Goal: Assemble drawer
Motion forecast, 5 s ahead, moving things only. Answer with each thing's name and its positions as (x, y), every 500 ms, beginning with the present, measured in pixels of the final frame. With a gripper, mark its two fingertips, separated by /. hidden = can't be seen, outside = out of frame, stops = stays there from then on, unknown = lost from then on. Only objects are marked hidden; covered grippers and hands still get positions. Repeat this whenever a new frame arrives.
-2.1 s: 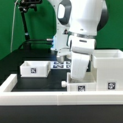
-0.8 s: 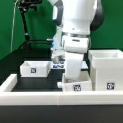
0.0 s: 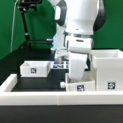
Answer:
white drawer with knob: (79, 84) (80, 84) (79, 81) (80, 82) (80, 83) (79, 83) (79, 84) (79, 84) (75, 85) (75, 85) (73, 85)
gripper: (72, 83)/(72, 82) (72, 83)/(72, 82) (74, 81)/(74, 81) (73, 81)/(73, 81) (72, 81)/(72, 81) (72, 82)/(72, 81) (72, 83)/(71, 80) (70, 83)/(68, 76) (65, 84)/(64, 76) (68, 85)/(67, 76) (63, 82)/(62, 74)

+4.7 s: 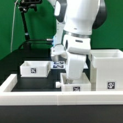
white drawer with knob: (75, 85) (72, 85) (71, 85) (71, 85) (70, 85) (70, 84) (70, 83) (71, 83) (72, 84) stops
gripper: (68, 84)/(66, 76) (62, 82)/(61, 74) (61, 84)/(58, 75) (60, 85)/(57, 76) (59, 85)/(57, 76) (58, 81)/(57, 79) (57, 80)/(57, 79) (63, 78)/(63, 77) (64, 78)/(64, 78) (65, 84)/(65, 76) (65, 86)/(65, 76)

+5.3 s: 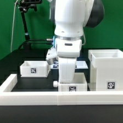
white drawer with knob: (72, 85) (72, 84) (72, 83) (73, 82) (76, 82) (78, 82) (80, 82) (80, 83) stops
gripper: (65, 85)/(65, 77) (65, 81)/(65, 80) (66, 80)/(66, 79) (66, 78)/(66, 78) (68, 79)/(68, 78) (68, 79)/(68, 78) (72, 79)/(72, 78) (71, 80)/(71, 80) (72, 81)/(72, 80) (72, 82)/(71, 81) (72, 82)/(72, 82)

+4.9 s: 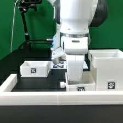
white drawer with knob: (79, 84) (82, 84) (84, 84) (84, 84) (84, 84) (84, 84) (84, 84) (84, 84) (86, 84) (91, 84) (91, 84)
gripper: (71, 82)/(71, 81) (75, 83)/(75, 82) (75, 83)/(75, 82) (77, 82)/(77, 82) (76, 79)/(75, 74) (66, 71)/(66, 65) (57, 78)/(57, 71) (51, 82)/(50, 74) (57, 89)/(55, 79) (72, 89)/(69, 80) (72, 89)/(69, 80)

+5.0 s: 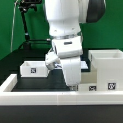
white drawer with knob: (91, 84) (98, 84) (104, 84) (105, 83) stops
gripper: (72, 89)/(69, 80) (81, 89)/(77, 80) (88, 89)/(85, 79) (77, 83)/(76, 74) (69, 64)/(70, 58) (67, 63)/(68, 57) (62, 60)/(67, 56) (63, 57)/(70, 53) (62, 55)/(72, 52) (62, 54)/(75, 52) (62, 54)/(74, 52)

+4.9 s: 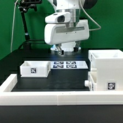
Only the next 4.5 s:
gripper: (62, 54)/(75, 52) (61, 53)/(74, 51) (60, 53)/(74, 51) (56, 53)/(72, 52) (51, 54)/(67, 53) (44, 59)/(60, 58) (44, 59)/(60, 58) (41, 64)/(57, 63) (41, 69)/(57, 69) (44, 70)/(56, 69)

